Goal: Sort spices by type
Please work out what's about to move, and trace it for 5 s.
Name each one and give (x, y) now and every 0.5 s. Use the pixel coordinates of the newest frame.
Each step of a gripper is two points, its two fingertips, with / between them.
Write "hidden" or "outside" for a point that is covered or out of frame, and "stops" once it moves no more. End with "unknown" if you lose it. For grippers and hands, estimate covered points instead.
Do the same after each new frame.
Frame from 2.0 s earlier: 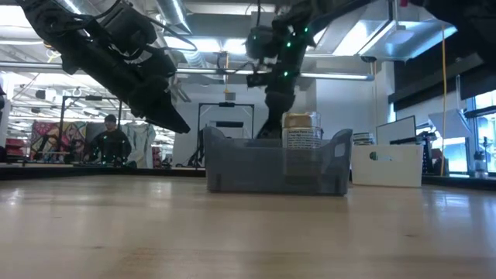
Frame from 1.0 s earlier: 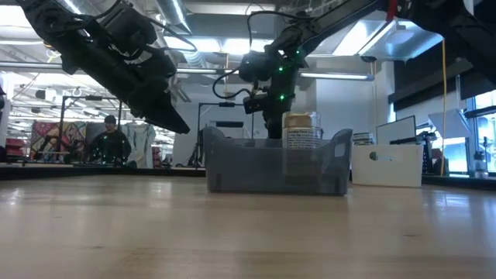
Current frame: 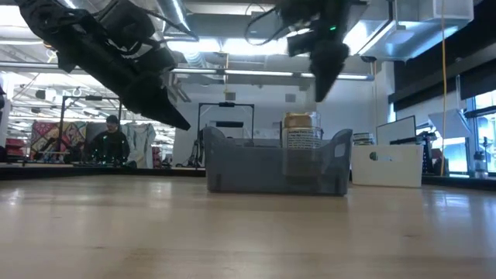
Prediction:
robot's left gripper: (187, 127)/(188, 128) (194, 116)/(196, 116) (199, 109)/(200, 109) (199, 109)/(200, 110) (192, 120)/(193, 120) (189, 124)/(189, 125) (188, 124)/(187, 125) (186, 128)/(184, 129) (185, 128)/(184, 129) (182, 132)/(181, 132) (176, 135)/(169, 136)
robot's right gripper: (321, 102)/(320, 102) (388, 89)/(386, 92) (467, 54)/(457, 69) outside outside outside outside outside outside outside (410, 97)/(404, 94)

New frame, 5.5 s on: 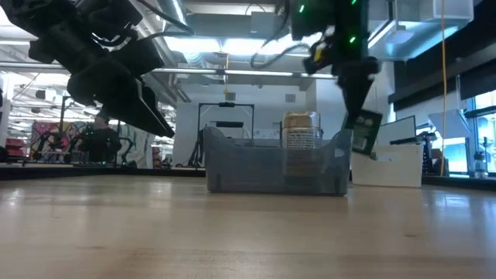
dark green spice tin: (360, 131) (364, 158) (362, 163) (356, 161) (342, 144) (328, 127) (270, 84) (264, 119) (267, 143) hidden hidden
robot's right gripper: (353, 120)/(352, 119) (353, 148)/(353, 147) (346, 136)/(347, 137) (357, 140)/(354, 137) (356, 161)/(355, 157) (330, 122)/(330, 120) (275, 82)/(276, 80) (267, 116)/(269, 113) (270, 139)/(271, 137) (272, 151)/(273, 148) (275, 127)/(279, 123)

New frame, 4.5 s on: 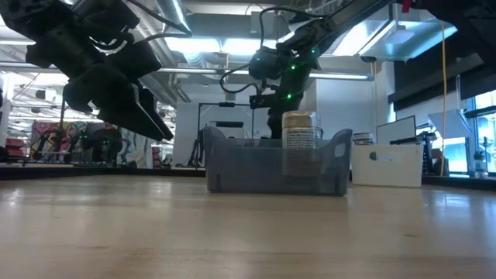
robot's left gripper: (171, 138)/(161, 139) (171, 138)/(161, 139) (186, 119)/(176, 120) (208, 79)/(203, 73) (142, 42)/(124, 15) outside outside outside outside outside outside
robot's right gripper: (272, 151)/(273, 148) (275, 127)/(279, 123) (317, 114)/(317, 110) (319, 79)/(319, 79) (291, 6)/(290, 11) outside outside outside outside stops

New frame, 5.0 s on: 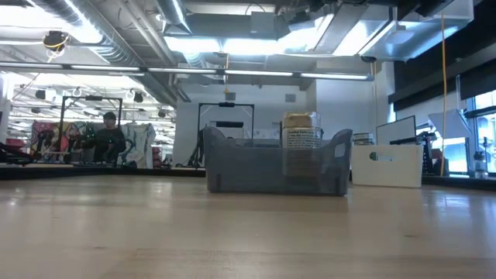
tan spice jar with gold lid: hidden hidden hidden (4, 130) (88, 109) (144, 88) (199, 76) (235, 110) (250, 144) (260, 151) (260, 151)
robot's left gripper: outside outside outside (15, 113)/outside (98, 96)/(67, 95) (132, 76)/(117, 70) (196, 72)/(194, 62) (233, 107)/(232, 102) (243, 128)/(244, 128) (239, 112)/(236, 109) (156, 37)/(135, 12)
robot's right gripper: outside outside outside outside outside outside outside outside/(274, 3) outside/(274, 2) outside/(273, 4) outside/(274, 6)

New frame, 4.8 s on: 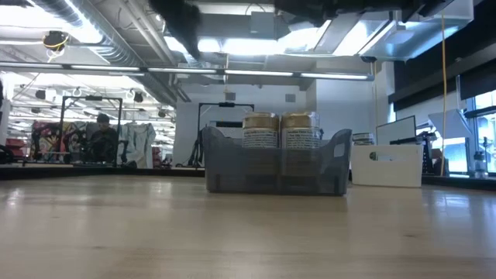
green-labelled oregano jar: hidden hidden hidden hidden hidden hidden hidden (26, 130) (111, 136) (143, 139) (155, 142)
robot's left gripper: (199, 61)/(189, 46) (72, 30)/outside outside outside outside outside outside (33, 127)/outside (119, 135)/(91, 137) (152, 142)/(129, 140) (159, 140)/(132, 133)

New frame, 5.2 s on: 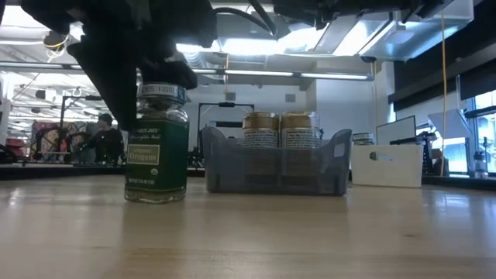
green-labelled oregano jar: (157, 143) (157, 143) (157, 143) (157, 143) (157, 143) (157, 143) (215, 101) (273, 58) (330, 51) (370, 94) (388, 127)
robot's left gripper: (157, 137)/(125, 129) (123, 71)/(80, 53) (102, 79)/(70, 65) (90, 89)/(55, 73) (94, 85)/(61, 68) (94, 85)/(61, 69) (95, 85)/(61, 69) (95, 85)/(61, 69) (95, 85)/(62, 70) (95, 85)/(62, 69) (101, 84)/(72, 70)
robot's right gripper: (271, 4)/(273, 11) outside outside outside/(190, 23) (145, 68)/(165, 96) (130, 108)/(157, 125) (146, 83)/(158, 95) (241, 6)/(250, 15) (317, 41)/(326, 40) (360, 89)/(373, 86) (373, 119)/(386, 115)

